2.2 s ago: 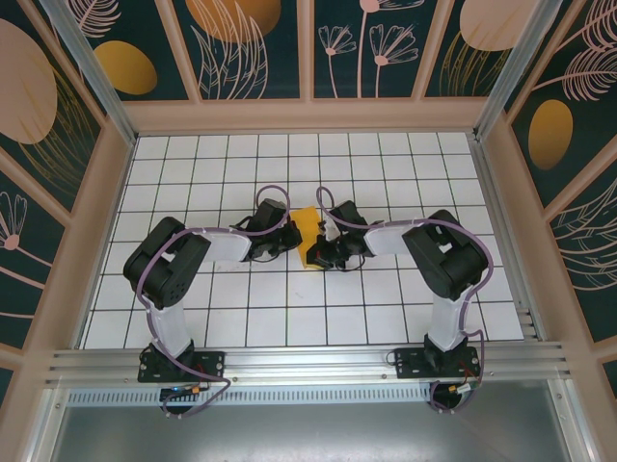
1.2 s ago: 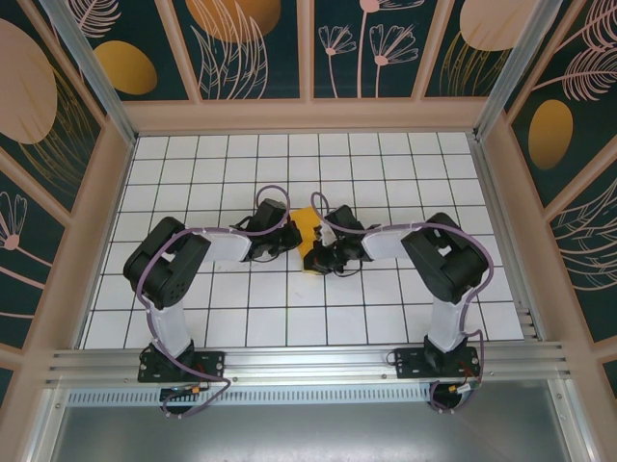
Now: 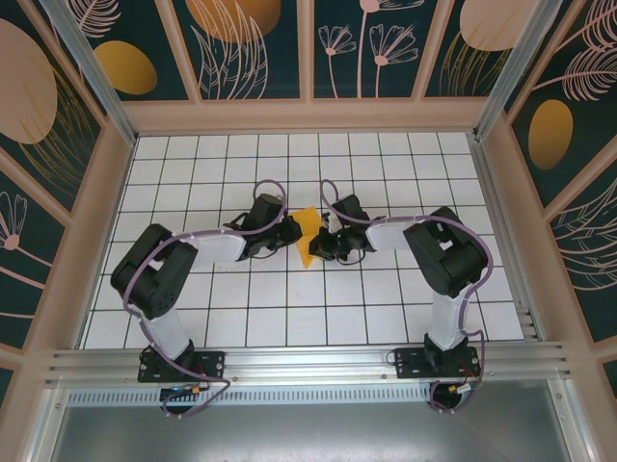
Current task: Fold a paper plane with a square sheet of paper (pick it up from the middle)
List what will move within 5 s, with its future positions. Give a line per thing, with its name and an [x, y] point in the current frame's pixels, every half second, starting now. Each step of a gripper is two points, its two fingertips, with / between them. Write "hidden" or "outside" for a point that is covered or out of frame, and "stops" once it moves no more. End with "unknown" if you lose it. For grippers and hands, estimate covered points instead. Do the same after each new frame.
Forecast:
robot's left gripper: [297, 233]/[299, 232] [298, 241]/[300, 241] [308, 251]/[308, 251] [308, 257]/[309, 257] [309, 257]/[309, 256] [308, 257]/[309, 257] [308, 257]/[309, 257] [308, 257]/[309, 257] [312, 264]/[313, 264] [315, 268]/[315, 268] [315, 275]/[315, 275]
robot's right gripper: [309, 253]/[309, 254] [312, 233]/[315, 234] [313, 236]/[315, 237] [321, 237]/[322, 237] [315, 237]/[316, 238] [326, 234]/[326, 234] [330, 221]/[330, 222] [317, 239]/[317, 239] stops

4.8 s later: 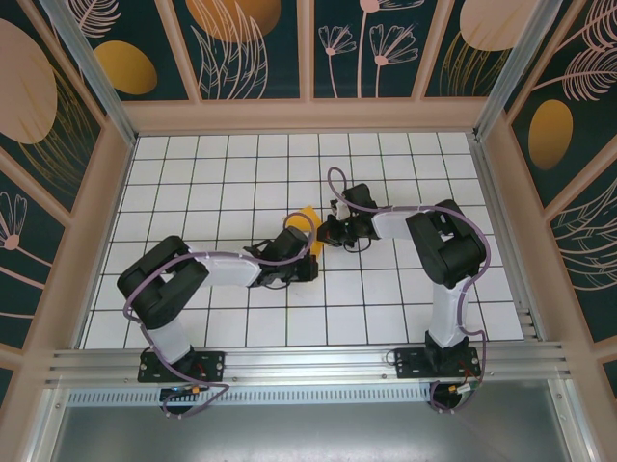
yellow-orange sheet of paper: [306, 234] [310, 239] [314, 241] [315, 241] [315, 241] [315, 241] [321, 219] [325, 207] [324, 217] [323, 224] [322, 231]
robot's left gripper: [315, 272]/[316, 272] [309, 263]/[310, 263] [312, 251]/[313, 251] [302, 253]/[303, 253] [301, 254]/[302, 254] [300, 253]/[301, 253] [276, 225]/[293, 220] [288, 219]/[308, 224] [300, 227]/[313, 233] [307, 235]/[312, 239] [307, 243]/[308, 243]
robot's right gripper: [317, 239]/[318, 239] [319, 242]/[319, 242] [332, 232]/[337, 236] [329, 235]/[337, 240] [325, 237]/[332, 241] [322, 241]/[324, 242] [329, 210]/[330, 210] [328, 203]/[329, 203] [324, 214]/[324, 215] [320, 223]/[320, 224] [330, 219]/[339, 228]

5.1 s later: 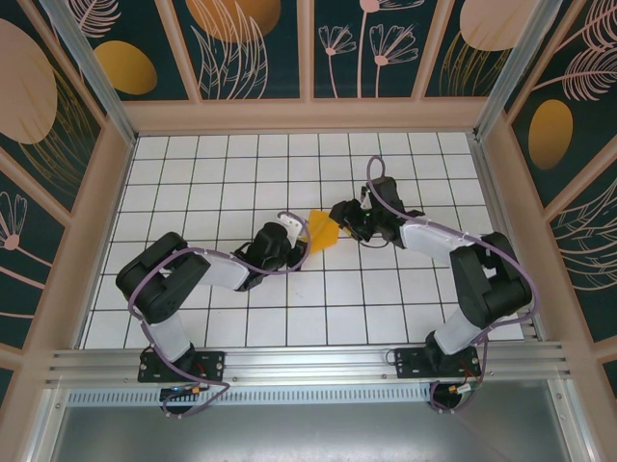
robot's left gripper: [307, 243]/[308, 244] [306, 250]/[306, 250] [305, 250]/[306, 250] [304, 248]/[310, 248] [306, 247]/[308, 247] [305, 251]/[306, 251] [306, 250]/[309, 249] [301, 253]/[309, 252] [304, 257]/[307, 256] [307, 254]/[308, 253] [308, 253]/[308, 253]
robot's right gripper: [331, 217]/[340, 225] [323, 236]/[330, 241] [316, 233]/[323, 237] [314, 238]/[323, 243] stops

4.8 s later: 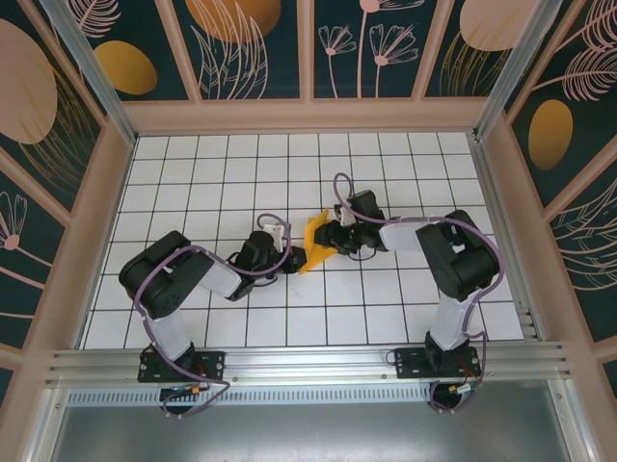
robot's left gripper: [307, 254]/[308, 254] [308, 255]/[309, 255] [307, 256]/[312, 255] [303, 257]/[307, 257] [307, 261]/[308, 261] [302, 257]/[307, 257] [303, 253]/[309, 252] [310, 252]/[315, 251] [308, 252]/[312, 251] [307, 252]/[310, 252] [303, 241]/[307, 240]

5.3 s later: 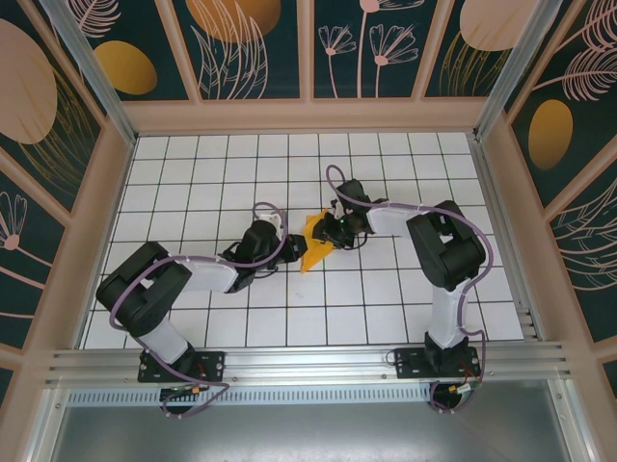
robot's left gripper: [303, 242]/[307, 242] [309, 251]/[312, 250] [304, 250]/[307, 249] [305, 249]/[308, 248] [306, 249]/[308, 249] [306, 250]/[307, 250] [308, 250]/[308, 249] [308, 250]/[308, 250] [308, 250]/[308, 250] [311, 236]/[312, 236] [314, 254]/[315, 254]

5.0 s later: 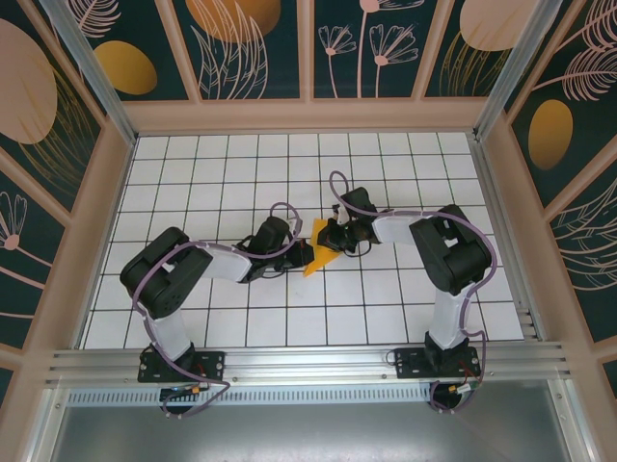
robot's left gripper: [314, 254]/[314, 254] [315, 255]/[315, 255] [314, 255]/[314, 255] [314, 255]/[314, 255] [314, 255]/[314, 255] [314, 255]/[314, 255] [314, 254]/[314, 254] [314, 254]/[315, 254] [316, 244]/[320, 243] [315, 261]/[320, 259] [311, 262]/[315, 260]
robot's right gripper: [318, 244]/[319, 244] [318, 244]/[319, 244] [326, 240]/[326, 240] [343, 214]/[343, 214] [321, 238]/[321, 238] [329, 232]/[330, 232] [344, 213]/[344, 213] [322, 236]/[322, 236] stops

